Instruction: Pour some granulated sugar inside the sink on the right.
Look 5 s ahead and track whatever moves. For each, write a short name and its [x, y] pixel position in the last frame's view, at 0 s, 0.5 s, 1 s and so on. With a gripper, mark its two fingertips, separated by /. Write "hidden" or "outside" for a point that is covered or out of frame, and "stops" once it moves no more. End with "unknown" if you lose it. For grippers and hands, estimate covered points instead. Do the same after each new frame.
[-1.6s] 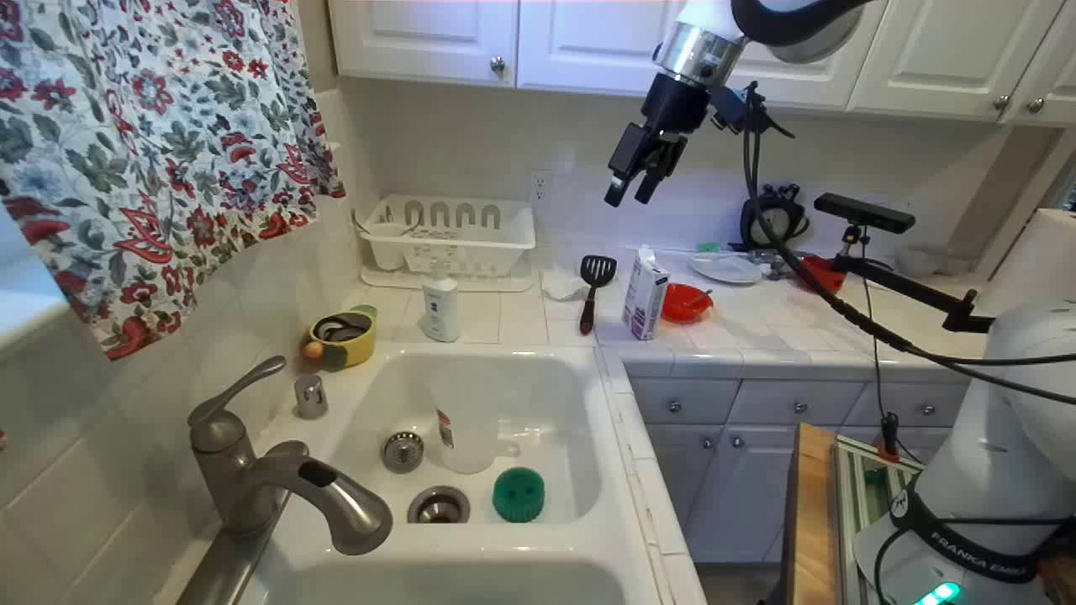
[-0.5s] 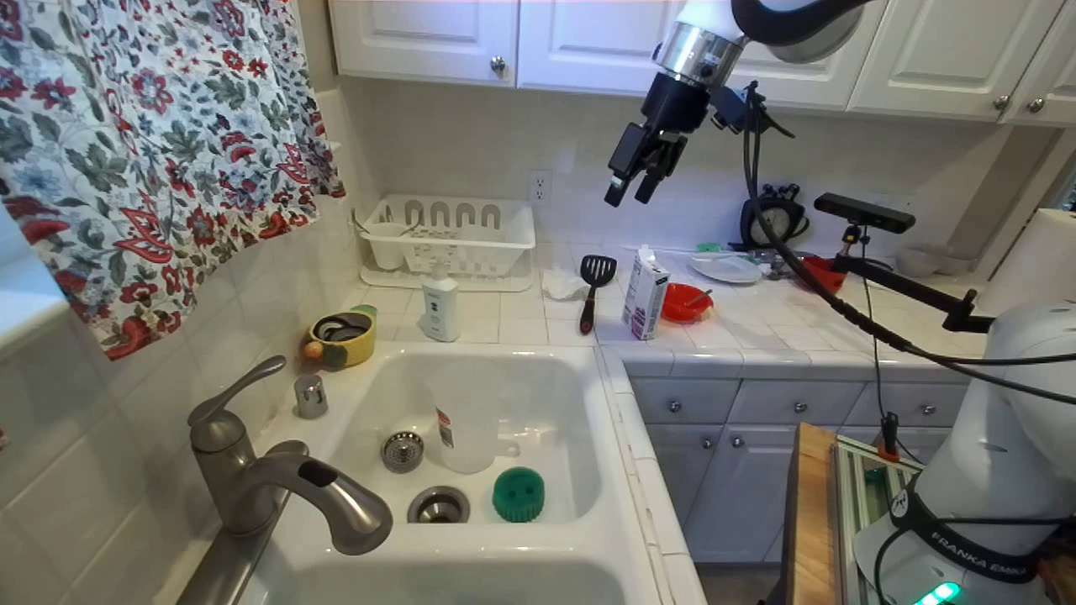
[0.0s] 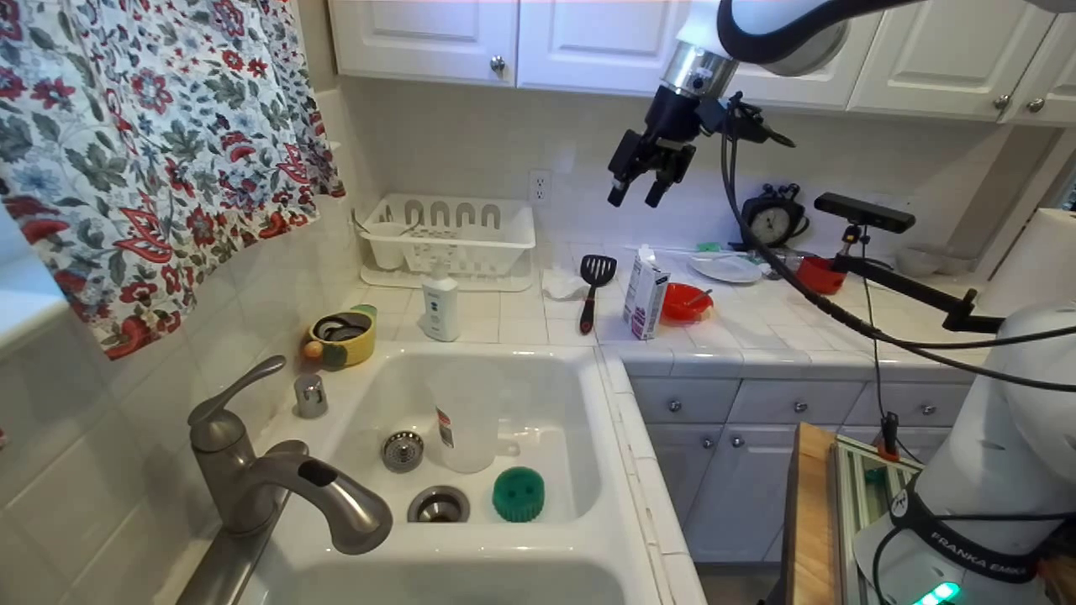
gripper: [649, 205]/[615, 205] [651, 203]/[616, 203] [664, 210]/[630, 213] [673, 228]/[639, 231] [672, 235]/[638, 239] [687, 248]/[654, 255] [692, 260]/[662, 266] [687, 263]/[658, 268] [684, 271]/[654, 274] [682, 280]/[651, 282] [672, 282]/[641, 283]

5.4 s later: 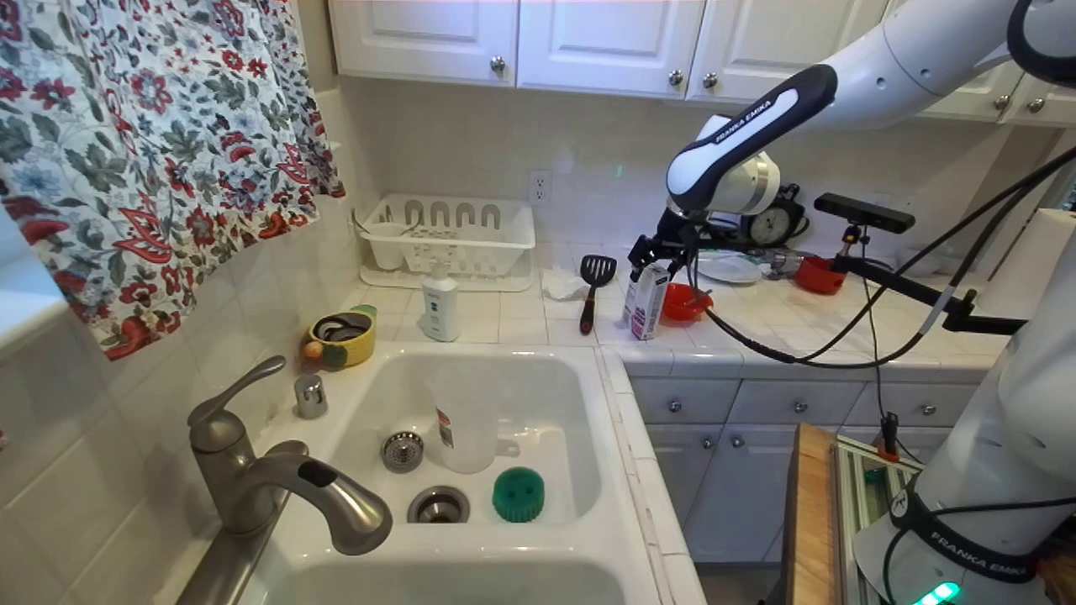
white and pink sugar carton: [646, 294] [646, 294] [647, 294] [649, 281] [643, 260] [630, 252] [621, 258] [623, 264] [628, 273] [619, 279] [610, 286]
gripper: [666, 279]/[635, 280] [666, 283]/[636, 284] [662, 286]/[648, 287] [664, 280]/[652, 283] [660, 242]/[651, 247] [645, 234]/[641, 241] [630, 235]/[632, 243] [629, 237]/[636, 247] [631, 248]/[642, 258] [632, 250]/[645, 260] [626, 258]/[639, 267]

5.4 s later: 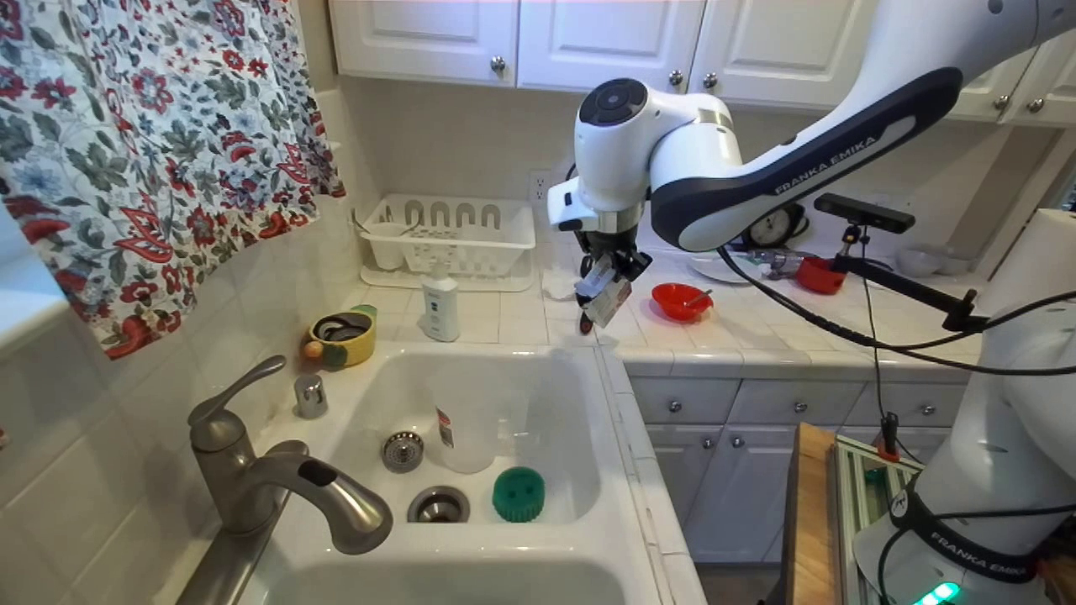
white and pink sugar carton: [604, 291] [567, 281] [527, 276] [505, 265] hidden hidden hidden hidden hidden hidden hidden
gripper: [603, 268]/[617, 277] [565, 260]/[581, 270] [524, 262]/[540, 272] [503, 245]/[520, 254] [494, 241]/[511, 249] [484, 232]/[501, 240] [489, 228]/[506, 236] [491, 232]/[508, 240] [492, 233]/[509, 242] [480, 235]/[497, 244] [472, 222]/[490, 230]

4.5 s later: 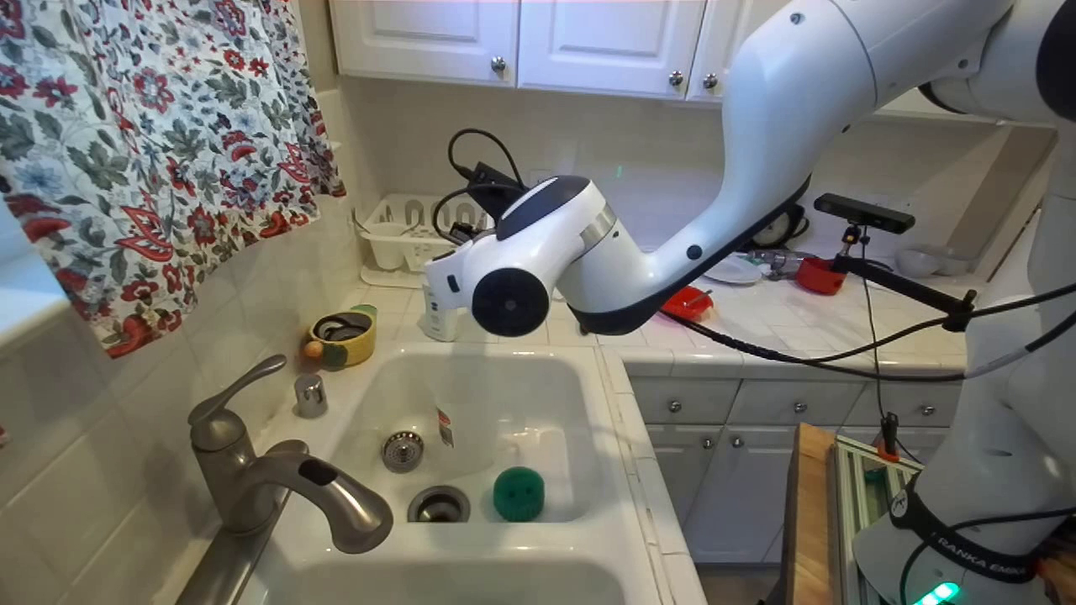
white and pink sugar carton: hidden hidden hidden hidden hidden [514, 286] [523, 279] [534, 269] stops
gripper: [479, 235]/[496, 243] [472, 221]/[490, 230] [476, 226]/[493, 234] [489, 239]/[506, 247] [511, 260]/[526, 270] [520, 272]/[534, 284] [526, 253]/[538, 264] [536, 245]/[544, 255] [542, 240]/[547, 250] [547, 243]/[549, 253] [584, 220]/[581, 227]

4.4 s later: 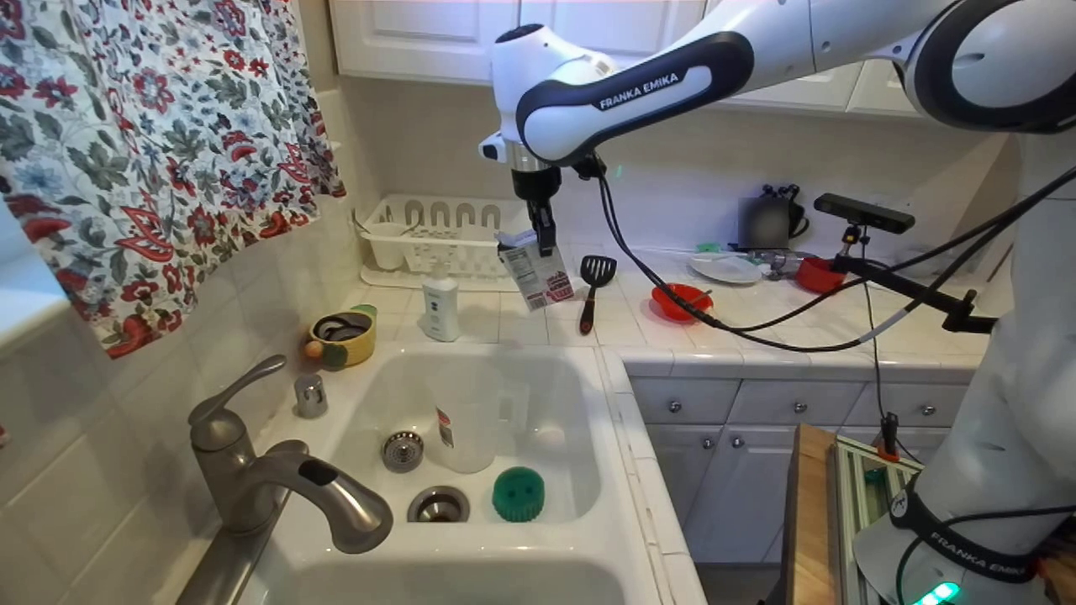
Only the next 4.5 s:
white and pink sugar carton: [536, 269] [536, 265] [536, 261] [532, 260] [520, 266] [508, 271] stops
gripper: [543, 244]/[546, 254] [575, 224]/[574, 231] [587, 232]/[581, 236] [535, 239]/[526, 241] [514, 241]/[505, 245] [516, 252]/[509, 256] [518, 260]/[512, 266] [518, 257]/[509, 265] [535, 222]/[516, 237] [584, 192]/[561, 211]

